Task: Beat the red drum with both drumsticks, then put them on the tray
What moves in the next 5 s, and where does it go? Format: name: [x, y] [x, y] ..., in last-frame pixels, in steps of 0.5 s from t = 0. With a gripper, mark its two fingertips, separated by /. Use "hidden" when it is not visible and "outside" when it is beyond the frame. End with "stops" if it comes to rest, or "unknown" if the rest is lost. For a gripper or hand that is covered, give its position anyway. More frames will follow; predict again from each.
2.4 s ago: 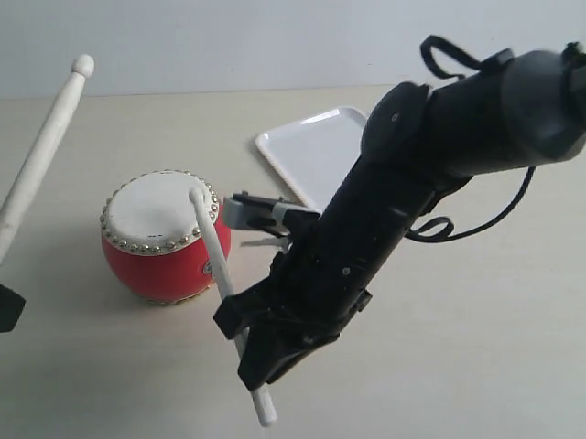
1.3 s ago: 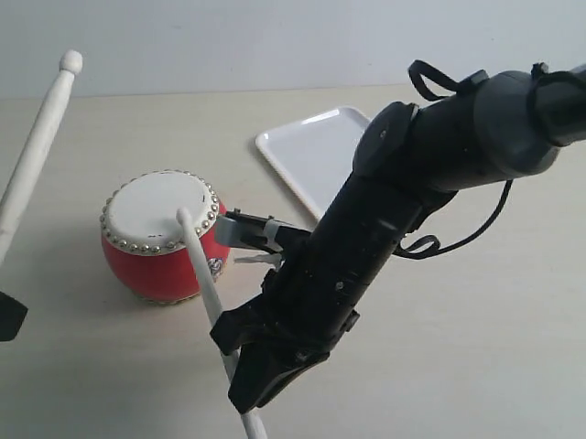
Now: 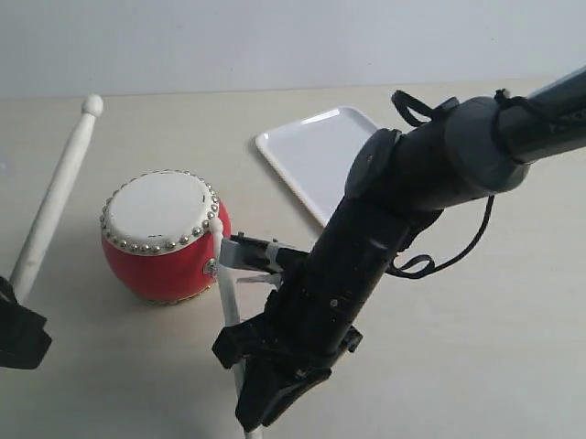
white wooden drumstick: [234, 335] [196, 157] [210, 328] [198, 188] [242, 185] [267, 195] [294, 187] [357, 180] [369, 142] [367, 107] [375, 124]
white wooden drumstick: [38, 238] [74, 333] [48, 241] [28, 209] [26, 209] [24, 210] [21, 217] [16, 224] stops
robot's left gripper: [26, 349]/[43, 354] [51, 419]/[67, 425] [49, 339]/[66, 344] [34, 322]/[50, 327] [32, 326]/[48, 331] [30, 324]/[47, 329] [24, 336]/[40, 342] [20, 347]/[36, 353] [23, 349]/[39, 354] [25, 350]/[42, 355] [27, 351]/[43, 356]
robot's right gripper: [241, 423]/[255, 419] [191, 281]/[208, 276] [217, 413]/[231, 409] [210, 304]/[226, 297] [255, 295]/[271, 287] [288, 302]/[304, 294] [307, 305]/[324, 298] [383, 274]/[398, 265] [388, 168]/[401, 164] [391, 158]/[401, 152] [401, 164]/[411, 158]

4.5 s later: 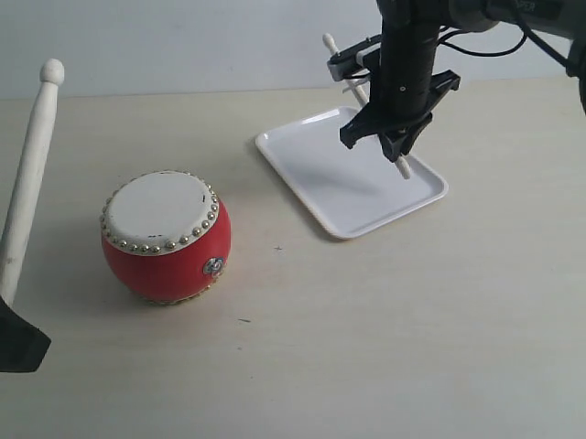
white wooden drumstick: [367, 107] [375, 124] [382, 140] [383, 155] stops
white wooden drumstick: [16, 225] [18, 223] [19, 222] [20, 220] [16, 205] [12, 187] [7, 169] [21, 173] [34, 178] [45, 182] [47, 186]
robot's left gripper: [25, 350]/[42, 355] [27, 351]/[43, 356] [30, 348]/[46, 353] [33, 341]/[49, 346] [38, 332]/[54, 336] [48, 325]/[62, 331] [65, 266]/[71, 263] [100, 304]/[104, 303] [141, 301]/[142, 306] stops
robot's right gripper: [391, 158]/[401, 152] [401, 164]/[411, 158] [405, 175]/[416, 170] [404, 186]/[414, 182] [384, 178]/[415, 167] [319, 35]/[353, 36] [297, 130]/[309, 134] [181, 147]/[205, 160] [45, 218]/[88, 211] outside/[36, 252] [30, 278]/[90, 243]

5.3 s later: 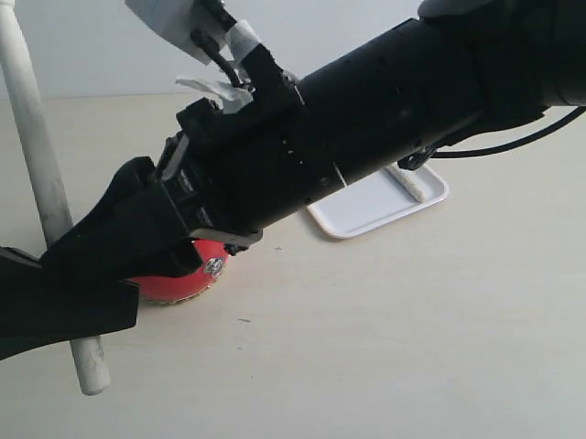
white wooden drumstick: [49, 188] [47, 186] [52, 183] [57, 181] [266, 141] [302, 142] [338, 143] [345, 150] [336, 156] [335, 167] [336, 173]
robot's left gripper: [142, 305]/[143, 309] [143, 302]/[143, 305] [142, 306]/[143, 309] [138, 316]/[144, 325] [115, 306]/[134, 306] [50, 225]/[51, 225] outside outside stops
robot's right gripper: [47, 278]/[103, 250] [13, 221]/[74, 212] [15, 222]/[35, 221] [25, 223]/[44, 221] [247, 165]/[259, 167] [347, 126]/[360, 123] [346, 146]/[357, 142] [339, 166]/[350, 163] [327, 159]/[338, 156] [327, 174]/[338, 171] [324, 184]/[342, 179]

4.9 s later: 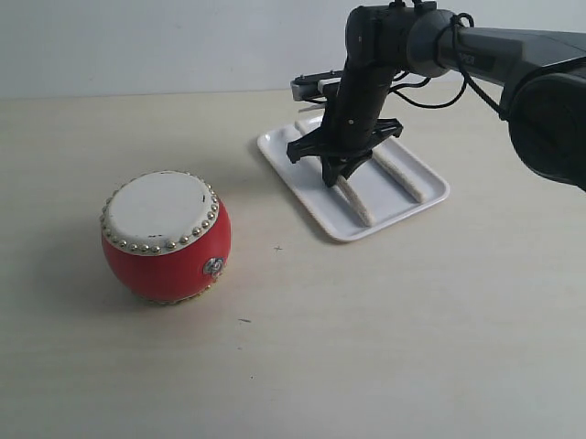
white wooden drumstick: [335, 173] [338, 174] [348, 171] [346, 172] stops
robot's right gripper: [327, 183]/[339, 180] [315, 165]/[348, 157] [347, 116]/[348, 116] [398, 78]/[399, 78] outside outside stops

